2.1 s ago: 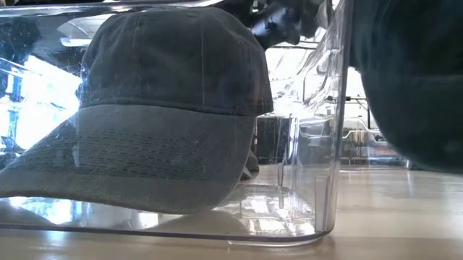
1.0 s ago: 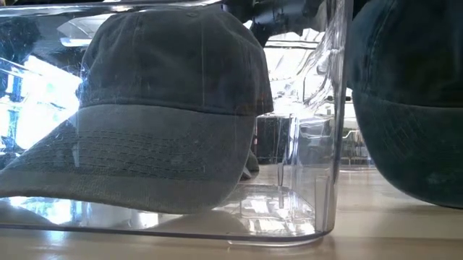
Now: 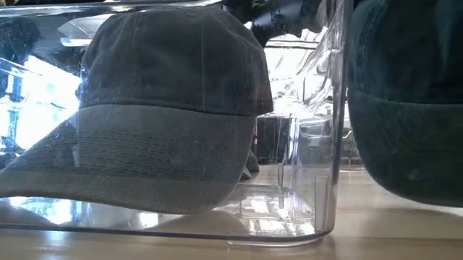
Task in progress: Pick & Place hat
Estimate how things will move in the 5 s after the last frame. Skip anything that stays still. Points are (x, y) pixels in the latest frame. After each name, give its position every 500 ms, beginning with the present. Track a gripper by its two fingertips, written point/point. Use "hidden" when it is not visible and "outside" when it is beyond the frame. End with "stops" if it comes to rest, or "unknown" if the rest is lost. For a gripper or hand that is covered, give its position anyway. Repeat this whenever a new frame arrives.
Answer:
dark green cap: (418, 97) (418, 97) (418, 97) (419, 97) (421, 95) (422, 90) (421, 87) (421, 86) (417, 82) (401, 77) (377, 77)
robot's left gripper: outside outside outside outside outside outside outside outside outside outside (263, 17)/(256, 7)
robot's right gripper: outside outside outside outside outside outside outside outside outside outside (362, 24)/(361, 24)

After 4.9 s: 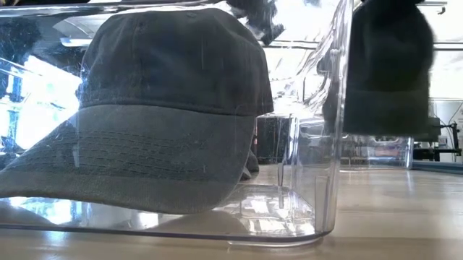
dark green cap: (382, 74) (357, 88) (360, 101) (362, 111) (363, 121) (357, 127) (354, 129) (351, 130) (351, 130) (350, 133) (349, 136)
robot's left gripper: (272, 13)/(266, 3) (274, 37)/(270, 30) (278, 38)/(275, 33) (309, 63)/(308, 58) (284, 41)/(285, 37) (235, 35)/(237, 31) (230, 34)/(232, 30) (225, 34)/(227, 30) (224, 35)/(226, 31) (222, 39)/(224, 35) (221, 40)/(223, 36)
robot's right gripper: (375, 26)/(374, 27) (344, 56)/(343, 55) (353, 78)/(352, 78) (360, 80)/(359, 80) (360, 92)/(360, 92) (350, 101)/(347, 101) (348, 102)/(341, 100) (345, 99)/(335, 99) (354, 89)/(343, 89) (340, 92)/(336, 91) (318, 86)/(315, 87)

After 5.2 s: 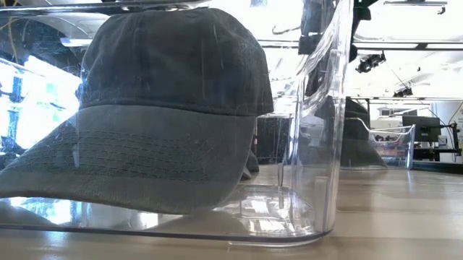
robot's left gripper: (222, 39)/(224, 35) (222, 39)/(223, 35) (218, 44)/(220, 40) (217, 45)/(219, 40) (217, 45)/(219, 40) (218, 47)/(220, 43) (218, 48)/(219, 43) (218, 47)/(219, 43) (219, 53)/(219, 48) (222, 59)/(221, 54) (222, 59)/(222, 54)
robot's right gripper: (314, 95)/(311, 96) (308, 95)/(310, 93) (325, 110)/(325, 110) (330, 118)/(330, 118) (322, 105)/(322, 105) (331, 111)/(331, 111) (324, 100)/(324, 100) (332, 92)/(333, 94) (347, 91)/(340, 93) (350, 108)/(341, 109) (357, 104)/(352, 106)

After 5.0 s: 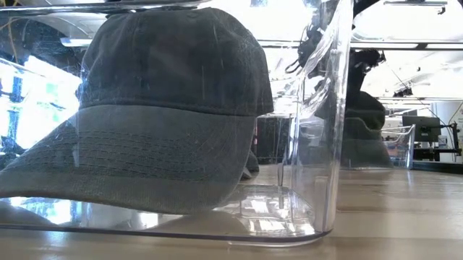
dark green cap: (356, 131) (353, 126) (351, 125) (348, 124) (346, 123) (349, 123) (354, 122) (357, 121) (356, 123) (351, 134) (348, 139)
robot's left gripper: (222, 59)/(222, 54) (222, 59)/(222, 54) (222, 59)/(221, 54) (222, 59)/(221, 54) (221, 60)/(220, 55) (220, 60)/(219, 55) (220, 60)/(219, 55) (219, 61)/(218, 56) (219, 61)/(218, 56) (219, 62)/(217, 57) (230, 47)/(230, 41)
robot's right gripper: (357, 104)/(352, 106) (345, 97)/(345, 98) (341, 70)/(341, 71) (353, 88)/(353, 88) (355, 87)/(350, 89) (383, 102)/(373, 106) (374, 98)/(369, 100) (377, 90)/(366, 95) (376, 86)/(365, 88) (347, 75)/(339, 74) (324, 48)/(319, 54)

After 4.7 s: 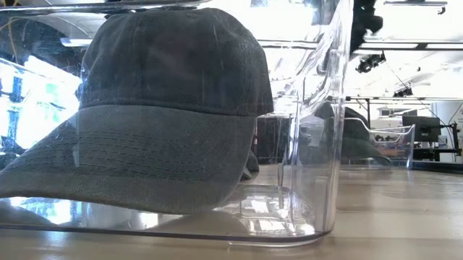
blue-gray cap: hidden hidden hidden hidden hidden hidden hidden hidden (203, 58) (241, 69) (281, 84)
gray cap: (228, 159) (228, 159) (228, 159) (228, 159) (228, 159) (228, 159) (228, 159) (240, 159) (248, 159) stops
robot's left gripper: (219, 61)/(218, 56) (229, 44)/(230, 39) outside (100, 20)/(99, 16) (84, 66)/(88, 70) (77, 108)/(95, 116) (79, 128)/(87, 129) (99, 83)/(99, 82) outside outside outside
robot's right gripper: (335, 69)/(330, 70) (338, 57)/(331, 63) (344, 55)/(339, 58) (363, 69)/(362, 69) (363, 60)/(361, 60) (362, 58)/(361, 58) (365, 61)/(363, 61) (364, 62)/(363, 62) (362, 23)/(359, 24) outside (327, 18)/(311, 14)

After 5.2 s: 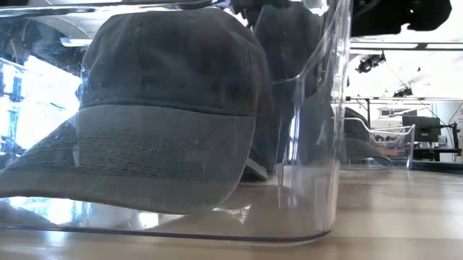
blue-gray cap: (295, 90) (320, 95) (365, 107) (376, 117) (405, 110) (382, 116) (372, 116) (381, 118) (391, 111) (394, 98) (396, 84)
robot's left gripper: outside outside (351, 21)/outside (352, 45)/(338, 15) (341, 20)/outside (373, 14)/outside (357, 46)/(368, 31) (347, 55)/(345, 47) (348, 31)/(348, 30) (356, 22)/(356, 22) (360, 9)/(360, 8)
robot's right gripper: (331, 35)/(312, 32) (354, 45)/(344, 47) (381, 45)/(380, 45) (406, 51)/(405, 52) outside (390, 56)/(389, 56) (386, 56)/(385, 56) (414, 60)/(413, 60) (456, 36)/(437, 44) (454, 60)/(386, 75) outside

